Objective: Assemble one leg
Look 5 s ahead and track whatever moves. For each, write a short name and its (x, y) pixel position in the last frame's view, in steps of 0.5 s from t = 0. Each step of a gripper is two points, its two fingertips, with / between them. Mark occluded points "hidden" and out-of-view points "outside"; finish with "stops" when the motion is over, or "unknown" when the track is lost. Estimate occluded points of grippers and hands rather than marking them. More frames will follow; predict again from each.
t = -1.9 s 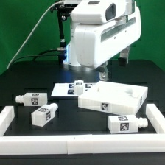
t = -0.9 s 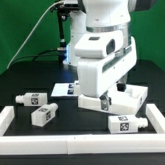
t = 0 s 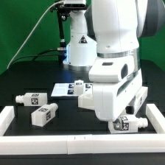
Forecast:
white threaded table leg: (126, 124) (127, 124) (120, 115) (113, 103) (105, 89) (85, 75) (73, 75) (61, 75) (58, 82) (55, 90) (54, 91)
gripper: (120, 127)/(129, 114) (119, 132)/(128, 118) (120, 127)/(123, 122) (103, 96)/(108, 92) (102, 95)/(107, 91) (78, 77)/(84, 74) (74, 78)/(80, 75) (55, 78)/(62, 75) (47, 90)/(54, 87) (46, 93)/(56, 89) (42, 87)/(59, 81)

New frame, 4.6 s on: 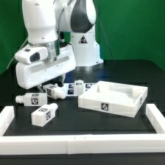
white square tabletop: (114, 98) (114, 98) (114, 98) (114, 98) (114, 98) (114, 98) (114, 99) (117, 99) (116, 90) (114, 89) (113, 98)
gripper: (45, 93)/(56, 88) (43, 84)/(61, 78) (70, 79)/(92, 77) (78, 79)/(100, 76) (80, 85)/(100, 85) (80, 86)/(100, 87) (85, 94)/(104, 97) (93, 95)/(95, 96) (90, 90)/(92, 90) (85, 83)/(87, 83) (80, 98)/(82, 97)

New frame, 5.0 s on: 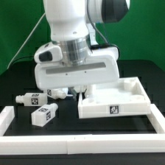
white square tabletop: (113, 98) (119, 106) (125, 113) (124, 114) (123, 116) (119, 119) (122, 120) (122, 122) (121, 123) stops
gripper: (80, 98)/(82, 97) (81, 101)/(83, 101) (88, 115)/(90, 115) (89, 117)/(92, 117) (88, 119)/(90, 119) (81, 121)/(84, 121) (85, 123)/(87, 122) (84, 124)/(86, 124) (83, 124)/(88, 124) (69, 108)/(95, 106) (71, 89)/(97, 86)

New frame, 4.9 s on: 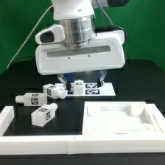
white threaded table leg: (79, 87) (79, 87) (79, 87) (79, 87) (79, 87) (79, 87) (79, 87) (81, 87) (89, 82) (97, 75) (106, 69)
gripper: (71, 89)/(97, 86) (73, 82)/(97, 80) (75, 82)/(99, 80) (66, 75)/(88, 74) (68, 80)/(90, 79) (69, 84)/(90, 83) (72, 88)/(91, 87) (77, 88)/(86, 88) (87, 79)/(97, 79) (95, 74)/(105, 72) (101, 65)/(112, 63)

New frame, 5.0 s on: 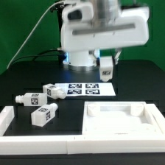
white threaded table leg: (106, 69) (120, 68) (140, 69) (150, 75) (148, 90) (149, 101) (149, 104) (149, 106) (148, 109) stops
gripper: (101, 65)/(112, 63) (120, 58)/(133, 56) (134, 60)/(148, 58) (145, 63)/(159, 61) (141, 83)/(155, 82) (140, 89)/(154, 88) (146, 93)/(160, 92) (143, 95)/(156, 94) (141, 100)/(155, 99) (141, 101)/(155, 101) (137, 103)/(159, 101)

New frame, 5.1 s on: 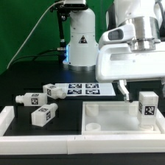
white threaded table leg: (148, 111) (148, 111) (148, 111) (148, 111) (148, 112) (150, 112) (151, 112) stops
gripper: (133, 101)/(161, 99) (138, 102)/outside (137, 106)/(163, 103) (143, 105)/(157, 105) (142, 107)/(154, 109) (148, 105)/(155, 109) (144, 101)/outside (139, 103)/outside (139, 108)/outside (146, 107)/(161, 107) (146, 107)/(158, 110)

